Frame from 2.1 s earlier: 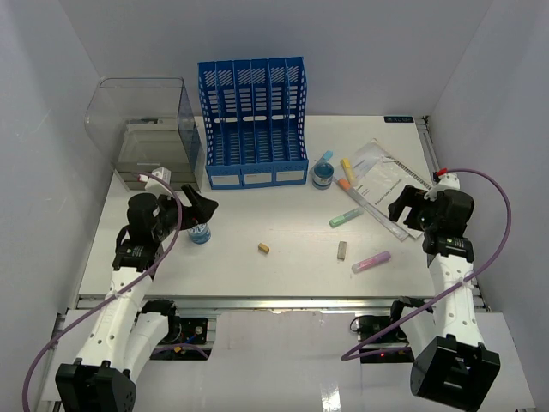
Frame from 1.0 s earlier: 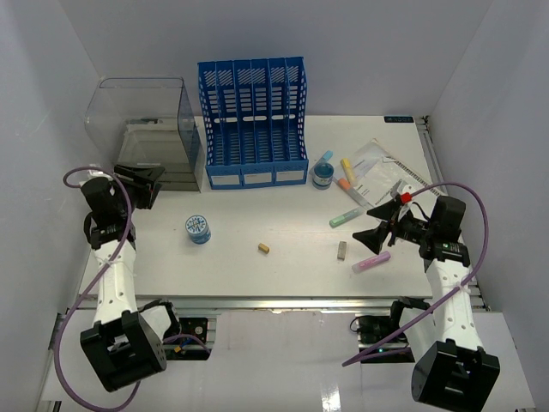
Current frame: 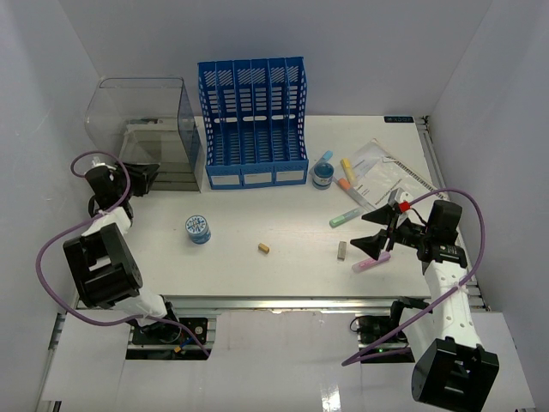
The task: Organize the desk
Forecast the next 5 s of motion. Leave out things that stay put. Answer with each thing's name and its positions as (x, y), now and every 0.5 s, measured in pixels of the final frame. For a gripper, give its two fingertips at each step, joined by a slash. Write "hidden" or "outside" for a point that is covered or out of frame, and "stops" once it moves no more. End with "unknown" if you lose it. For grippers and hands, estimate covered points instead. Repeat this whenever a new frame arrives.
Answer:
clear plastic organizer with lid and drawers: (148, 136) (148, 135) (148, 135) (148, 134) (148, 133) (150, 138) (153, 143) stops
robot's left gripper: (155, 172)/(156, 165) (159, 173)/(159, 166) (159, 167)/(159, 160) (158, 165)/(158, 160) (155, 160)/(155, 160) (157, 169)/(157, 169) (160, 174)/(160, 174) (161, 174)/(161, 174) (161, 175)/(161, 175) (163, 176)/(163, 176) (160, 177)/(163, 166)
robot's right gripper: (350, 239)/(361, 216) (350, 240)/(360, 216) (350, 240)/(360, 216) (350, 241)/(360, 217) (350, 243)/(359, 219) (328, 253)/(333, 229) (241, 198)/(248, 176) (208, 170)/(216, 157) (197, 161)/(203, 153) (184, 162)/(188, 157) (185, 157)/(186, 156)

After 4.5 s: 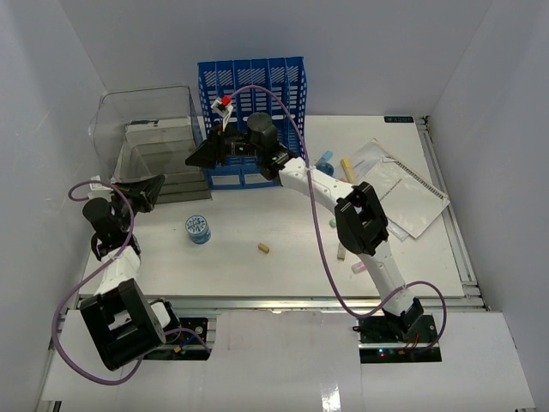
blue jar with patterned lid: (198, 229) (198, 229) (198, 229) (198, 229) (198, 229) (198, 229) (199, 231) (197, 225) (184, 203) (179, 183) (173, 171)
robot's left gripper: (163, 176)/(163, 176) (160, 177)/(163, 166) (169, 198)/(180, 187) (187, 220)/(201, 205) (185, 230)/(206, 213) (184, 235)/(206, 219) (188, 236)/(206, 224) (193, 230)/(203, 213) (177, 211)/(174, 194) (174, 178)/(169, 164) (170, 170)/(163, 155)
robot's right gripper: (184, 162)/(188, 157) (185, 157)/(186, 156) (183, 145)/(183, 145) (184, 144)/(184, 143) (185, 145)/(186, 144) stops

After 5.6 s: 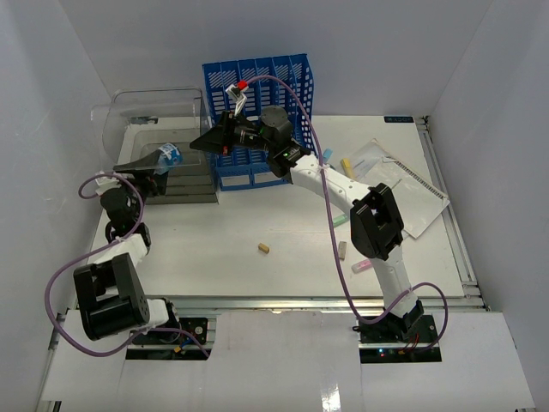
blue jar with patterned lid: (167, 157) (165, 155) (171, 156) (177, 157) stops
blue jar with plain top: (324, 177) (324, 177) hidden hidden hidden hidden (324, 177) (324, 177) (324, 177) (321, 179) (311, 184)
robot's left gripper: (165, 166)/(158, 151) (163, 166)/(156, 145) (165, 167)/(158, 144) (170, 180)/(163, 158) (170, 178)/(163, 156) (167, 170)/(160, 149) (165, 166)/(157, 145) (163, 162)/(156, 140) (163, 161)/(156, 140) (162, 158)/(155, 137) (161, 153)/(154, 132)
robot's right gripper: (190, 144)/(190, 144) (189, 144)/(190, 144) (190, 144)/(190, 144) (191, 145)/(191, 144) (190, 145)/(194, 141) (232, 160)/(235, 153) (313, 158)/(332, 147) (320, 184)/(338, 171) (317, 184)/(334, 171) (319, 184)/(332, 172) (287, 203)/(287, 181)

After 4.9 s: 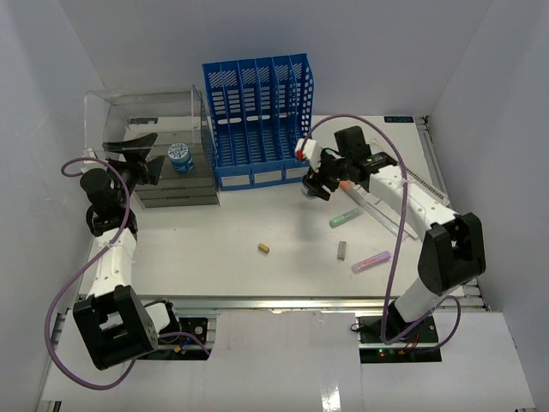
blue jar with plain top: (311, 184) hidden (176, 174) (180, 157) (182, 154) (183, 154) (186, 161) (194, 166) (198, 166) stops
robot's left gripper: (162, 156)/(154, 134) (159, 153)/(154, 132) (158, 150)/(153, 129) (157, 150)/(153, 129) (157, 150)/(153, 129) (157, 150)/(153, 129) (158, 151)/(154, 130) (159, 152)/(154, 131) (162, 163)/(158, 141) (175, 223)/(171, 197) (179, 219)/(181, 197)
robot's right gripper: (308, 193)/(314, 174) (221, 206)/(212, 182) (180, 187)/(175, 166) (181, 168)/(174, 151) (185, 161)/(176, 145) (188, 162)/(176, 143) (196, 174)/(183, 154) (200, 178)/(189, 153) (218, 218)/(206, 187) (263, 236)/(256, 204) (283, 229)/(278, 197)

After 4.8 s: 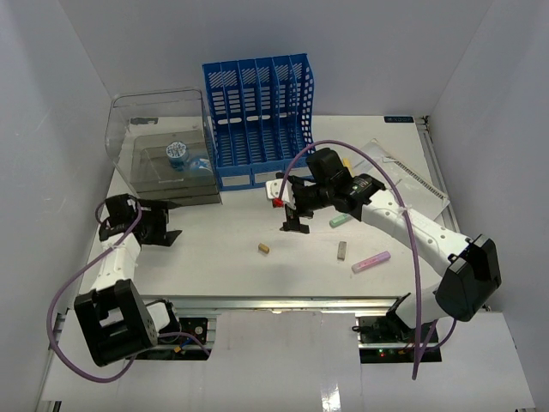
robot's left gripper: (180, 230)/(180, 205) (176, 206)/(178, 188) (176, 195)/(177, 188) (175, 189)/(176, 187) (180, 213)/(181, 212) (174, 222)/(181, 204) (188, 222)/(199, 208) (244, 227)/(263, 218) (251, 239)/(276, 229) (241, 253)/(266, 242) (255, 254)/(272, 246)
robot's right gripper: (279, 229)/(275, 197) (290, 228)/(287, 197) (289, 224)/(288, 194) (293, 230)/(293, 200) (303, 236)/(305, 207) (313, 231)/(320, 205) (339, 230)/(351, 209) (345, 235)/(357, 215) stops

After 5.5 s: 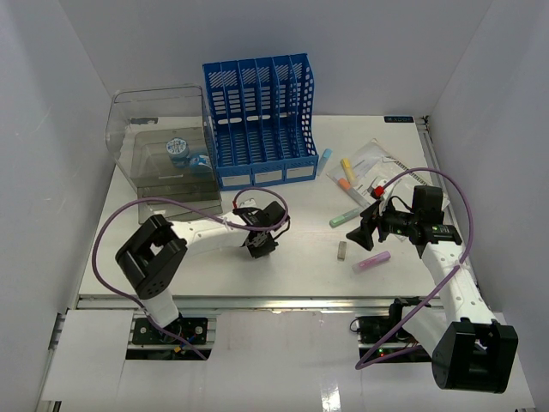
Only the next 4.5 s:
gray rectangular eraser: (341, 251) (341, 251) (341, 251) (341, 251) (341, 251) (341, 251) (341, 251) hidden hidden (328, 237)
robot's left gripper: (263, 253)/(267, 251) (215, 225)/(217, 222) (188, 205)/(189, 202) (183, 197)/(184, 194) (178, 205)/(183, 185) (178, 189)/(191, 173) (188, 216)/(202, 208) (191, 225)/(205, 216) (192, 227)/(206, 220) (193, 231)/(207, 223)
robot's right gripper: (346, 234)/(360, 214) (346, 234)/(359, 214) (346, 234)/(359, 214) (346, 236)/(359, 216) (346, 237)/(358, 217) (346, 240)/(361, 220) (336, 259)/(350, 242) (334, 264)/(346, 250) (338, 252)/(341, 249) (332, 241)/(334, 237)

